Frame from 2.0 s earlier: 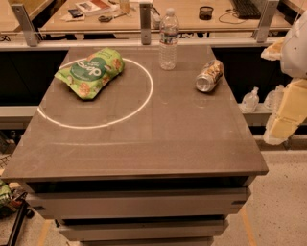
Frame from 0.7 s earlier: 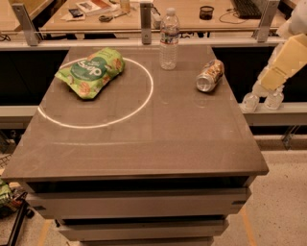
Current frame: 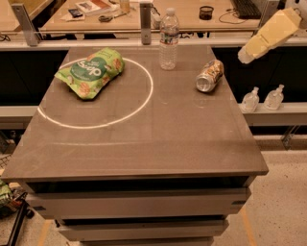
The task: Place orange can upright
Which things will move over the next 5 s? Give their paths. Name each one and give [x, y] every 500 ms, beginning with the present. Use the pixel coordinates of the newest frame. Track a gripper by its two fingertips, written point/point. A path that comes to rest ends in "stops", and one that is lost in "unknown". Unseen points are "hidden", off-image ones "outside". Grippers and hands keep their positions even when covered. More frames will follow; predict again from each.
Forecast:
robot gripper: [243, 60]/[281, 32] [238, 56]/[287, 37] [233, 54]/[294, 41] [231, 55]/[303, 51] [226, 54]/[297, 61] [218, 52]/[282, 70] [210, 50]/[267, 79] [203, 51]/[256, 81] [198, 51]/[249, 82] [192, 53]/[242, 84] [194, 58]/[238, 85]

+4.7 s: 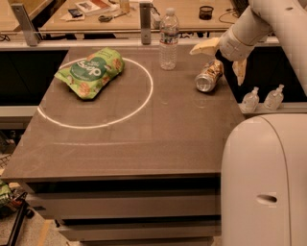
orange can: [210, 76] [212, 76] [215, 77] [215, 74] [211, 65] [208, 55] [210, 46] [211, 46] [210, 49] [209, 51] [205, 50]
robot gripper: [190, 53]/[240, 85] [195, 61]/[236, 85] [200, 68]/[233, 85] [202, 70]/[229, 82] [197, 62]/[222, 70] [193, 53]/[217, 56] [192, 44]/[213, 41] [194, 47]/[209, 39] [193, 52]/[207, 41] [192, 54]/[205, 42] [189, 52]/[201, 40]

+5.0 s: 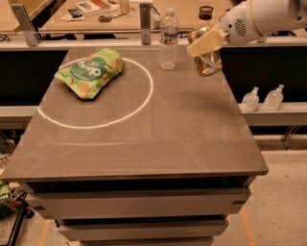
orange can: [205, 50] [198, 46] [193, 49] [191, 55] [189, 59] [188, 63] [186, 62] [184, 61] [182, 61] [182, 67] [179, 74]
robot gripper: [189, 52]/[201, 40] [183, 46]/[195, 34] [178, 49]/[191, 36] [175, 55]/[189, 40] [174, 59]/[188, 44] [172, 63]/[188, 48] [171, 62]/[189, 49] [170, 60]/[190, 47] [169, 61]/[189, 47] [168, 68]/[188, 53] [166, 75]/[185, 59]

